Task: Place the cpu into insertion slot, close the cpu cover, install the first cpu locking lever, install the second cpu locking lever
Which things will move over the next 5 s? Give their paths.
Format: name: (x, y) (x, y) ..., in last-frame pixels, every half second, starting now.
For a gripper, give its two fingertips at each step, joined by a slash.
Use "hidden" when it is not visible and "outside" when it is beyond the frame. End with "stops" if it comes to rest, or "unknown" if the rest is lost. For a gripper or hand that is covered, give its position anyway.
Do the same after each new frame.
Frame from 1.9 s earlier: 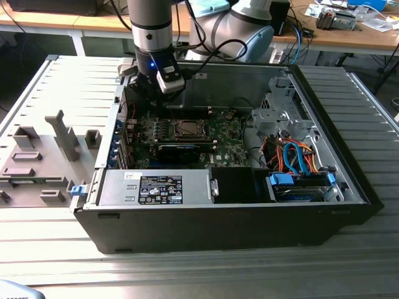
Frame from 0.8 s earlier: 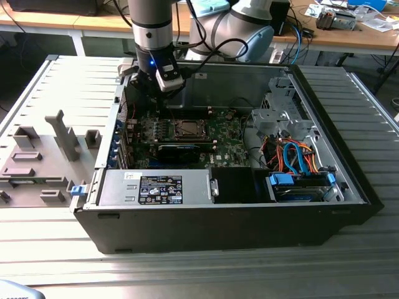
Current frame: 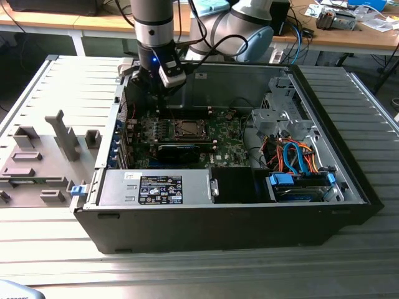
metal cpu locking lever: (171, 112) (171, 112) (171, 112) (174, 111) (178, 111) (183, 112) (187, 113) stops
gripper: (162, 107)/(162, 107) (162, 107)/(162, 107) (163, 107)/(163, 107) (169, 107)/(168, 107) (176, 107)/(176, 107) (177, 107)/(177, 107) stops

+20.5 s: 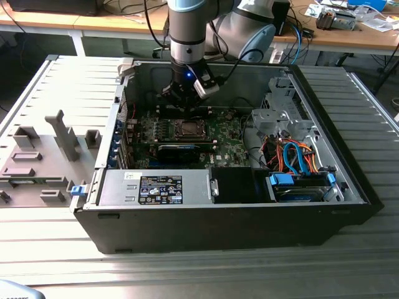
gripper: (187, 118)/(187, 118) (188, 119)/(188, 119) (190, 120)/(189, 120) (191, 120)/(191, 120) (192, 120)/(191, 120) (192, 117)/(192, 117) (192, 119)/(192, 119) (192, 124)/(192, 124) (193, 127)/(192, 127) (193, 127)/(192, 127) (193, 121)/(193, 121)

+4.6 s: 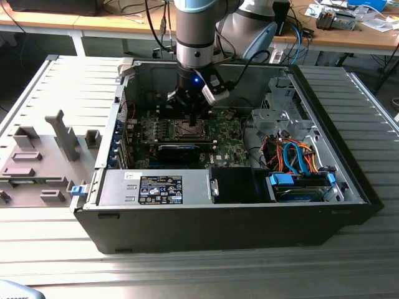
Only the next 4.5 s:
gripper: (193, 126)/(192, 126) (193, 120)/(193, 120) (193, 115)/(193, 115) (194, 114)/(193, 114) (194, 114)/(193, 114) (194, 114)/(193, 114) (194, 115)/(193, 115) (194, 117)/(194, 117) (194, 124)/(194, 124) (192, 125)/(192, 125)

